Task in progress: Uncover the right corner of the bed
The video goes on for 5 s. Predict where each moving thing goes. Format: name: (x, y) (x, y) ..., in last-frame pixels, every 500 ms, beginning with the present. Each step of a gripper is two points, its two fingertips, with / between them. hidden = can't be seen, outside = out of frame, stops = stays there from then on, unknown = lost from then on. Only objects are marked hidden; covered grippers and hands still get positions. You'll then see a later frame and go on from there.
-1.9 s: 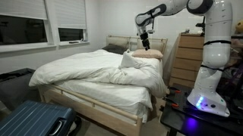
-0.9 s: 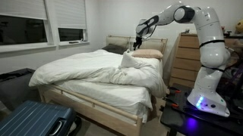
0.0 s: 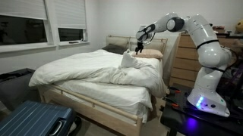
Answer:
gripper: (140, 53)/(137, 55) (141, 57)/(138, 59) (139, 61)/(136, 63) (137, 62)/(135, 64) (137, 60)/(137, 60) (140, 58)/(140, 58) (142, 56)/(140, 57) (146, 59)/(141, 60) (147, 61)/(143, 63) (148, 61)/(145, 62) (145, 59)/(143, 61)

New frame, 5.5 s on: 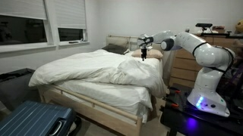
gripper: (145, 59)/(143, 61) (147, 62)/(146, 64) (146, 67)/(145, 69) (145, 68)/(144, 69) (144, 69)/(144, 69) (146, 66)/(146, 66) (150, 64)/(150, 64) (149, 63)/(149, 63) (149, 64)/(149, 64) (149, 64)/(149, 64) (149, 61)/(149, 61)

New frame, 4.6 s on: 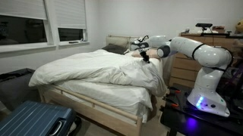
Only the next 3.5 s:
gripper: (150, 63)/(149, 64) (149, 60)/(149, 60) (148, 59)/(148, 59) (146, 58)/(147, 58) (146, 57)/(146, 57) (146, 52)/(146, 54) (147, 49)/(147, 51) (147, 49)/(147, 51)

